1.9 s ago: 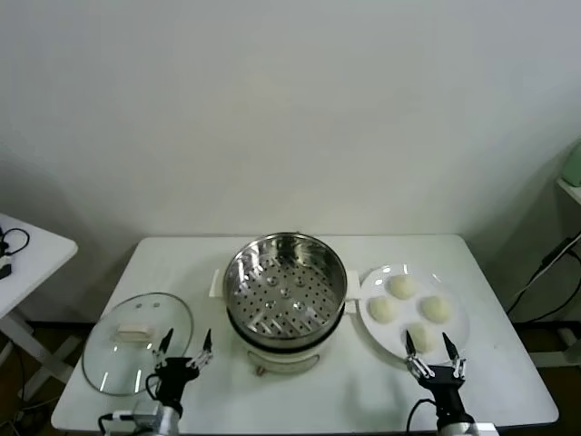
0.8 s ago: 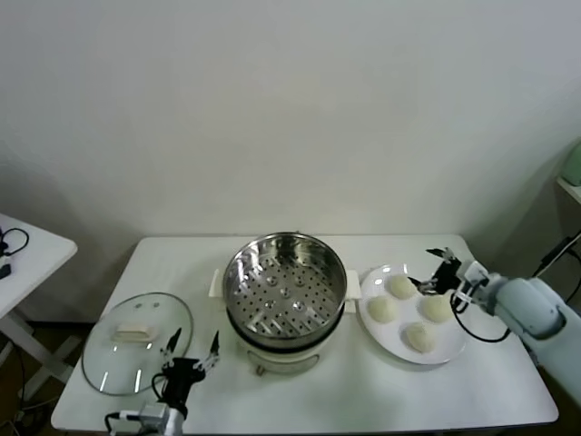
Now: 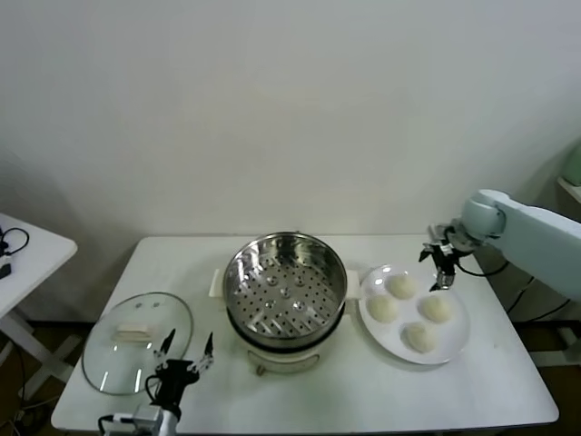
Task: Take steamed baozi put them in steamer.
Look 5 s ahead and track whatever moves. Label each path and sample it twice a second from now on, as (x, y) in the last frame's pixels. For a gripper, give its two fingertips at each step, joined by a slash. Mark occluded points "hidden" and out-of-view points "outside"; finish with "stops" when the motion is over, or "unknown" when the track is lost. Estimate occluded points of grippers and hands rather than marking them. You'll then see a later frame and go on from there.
white baozi: (401, 286) (401, 286) (393, 264) (384, 242) (340, 221) (308, 224) (300, 242) (291, 260) (289, 264) stops
robot's left gripper: (174, 330)/(211, 333) (170, 335)/(207, 339) (169, 333)/(206, 337) (164, 331)/(201, 334) (163, 329)/(201, 332) (160, 329)/(199, 332) stops
robot's right gripper: (422, 266)/(432, 295) (404, 271)/(413, 298) (400, 276)/(407, 297) (386, 237)/(394, 258) (317, 199)/(332, 222) (284, 228)/(309, 239) (283, 263)/(307, 268) (274, 259)/(302, 264) (293, 232)/(327, 244) (360, 252)/(389, 282) (410, 281)/(422, 315)

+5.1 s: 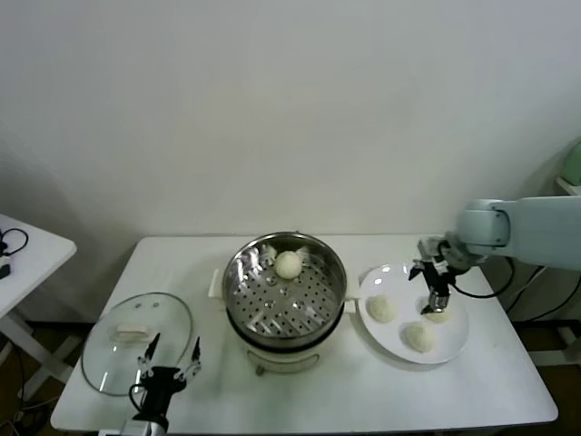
white baozi: (382, 309) (382, 309) (382, 309) (380, 305) (378, 264) (306, 238) (266, 269) (258, 286) stops
robot's right gripper: (410, 284)/(421, 318) (391, 287)/(397, 318) (382, 295)/(385, 322) (382, 295)/(384, 313) (371, 251)/(374, 270) (296, 232)/(297, 252) (262, 264)/(264, 284) (257, 278)/(258, 298) (258, 266)/(262, 298) (315, 255)/(324, 289) (402, 284)/(415, 319)

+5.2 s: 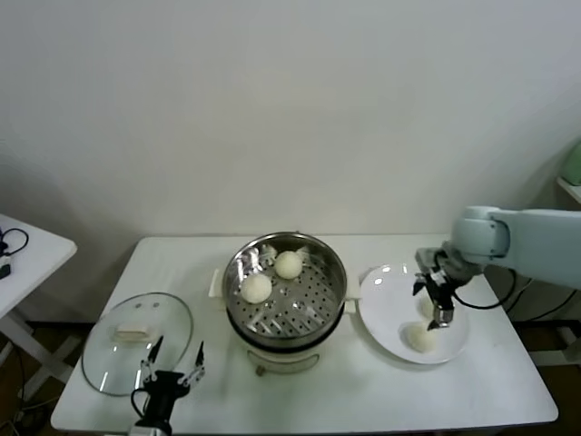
white baozi: (420, 337) (418, 330) (417, 324) (415, 317) (361, 268) (306, 287) (290, 306) (281, 320) stops
robot's right gripper: (417, 300)/(430, 334) (422, 315)/(435, 349) (416, 322)/(426, 349) (409, 304)/(420, 327) (351, 250)/(375, 270) (285, 281)/(315, 289) (270, 317)/(301, 317) (280, 288)/(319, 293) (390, 255)/(418, 282) (440, 280)/(459, 311) (434, 292)/(449, 322)

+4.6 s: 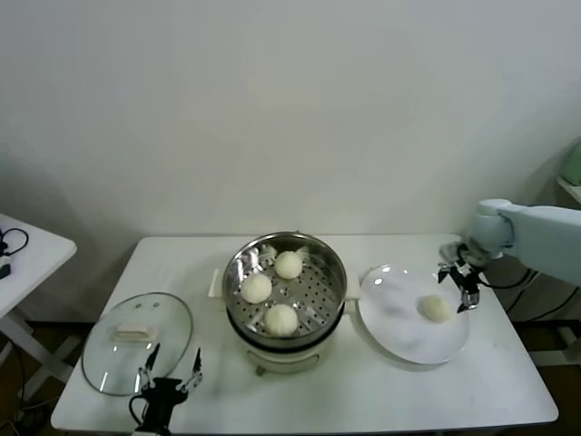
white baozi: (437, 309) (436, 308) (428, 294) (391, 261) (343, 249) (330, 267) (316, 284) (310, 291) stops
robot's right gripper: (441, 284)/(459, 315) (432, 294)/(447, 324) (432, 295)/(441, 314) (391, 239)/(399, 260) (329, 245)/(338, 269) (313, 272)/(322, 295) (307, 262)/(318, 295) (349, 233)/(348, 268) (370, 211)/(352, 240) (404, 233)/(375, 252) (443, 318)/(409, 326)

